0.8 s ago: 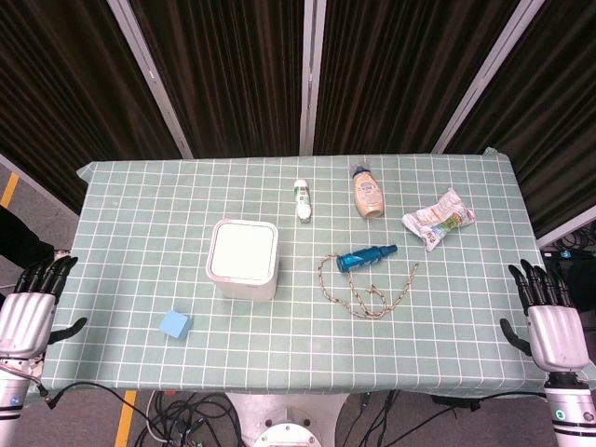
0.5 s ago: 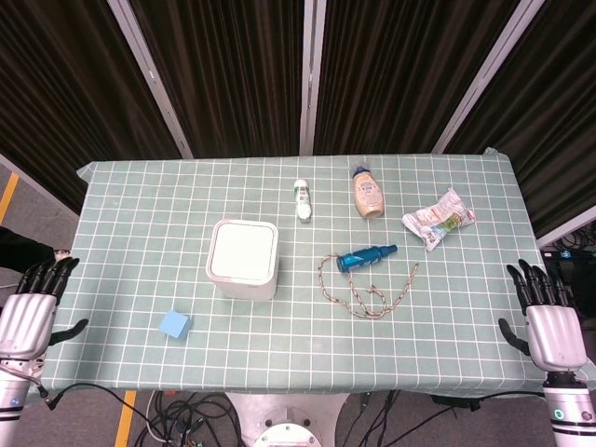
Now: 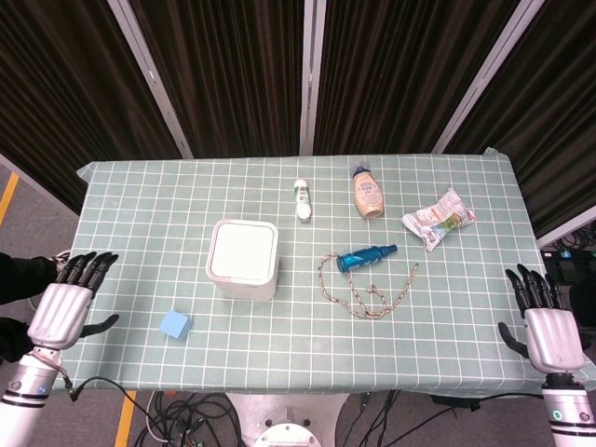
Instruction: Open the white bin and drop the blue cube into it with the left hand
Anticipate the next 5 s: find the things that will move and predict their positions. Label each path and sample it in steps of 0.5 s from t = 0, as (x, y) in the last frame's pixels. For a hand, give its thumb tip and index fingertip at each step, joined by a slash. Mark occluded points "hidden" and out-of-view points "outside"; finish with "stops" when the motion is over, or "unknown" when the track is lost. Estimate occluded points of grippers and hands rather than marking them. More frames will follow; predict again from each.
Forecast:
blue cube: (176, 325) (176, 325) (176, 325) (176, 325) (176, 325) (176, 325) (176, 325) (177, 326) (163, 307) (174, 272) (230, 259)
left robot hand: (117, 316)/(117, 255) (197, 319)/(220, 265) (215, 319)/(245, 269) (223, 318)/(255, 270) (185, 301)/(205, 245) (162, 318)/(177, 263) (168, 346)/(186, 302) (176, 342)/(190, 311) (167, 322)/(175, 295) (178, 288)/(185, 259) (232, 275)/(243, 246)

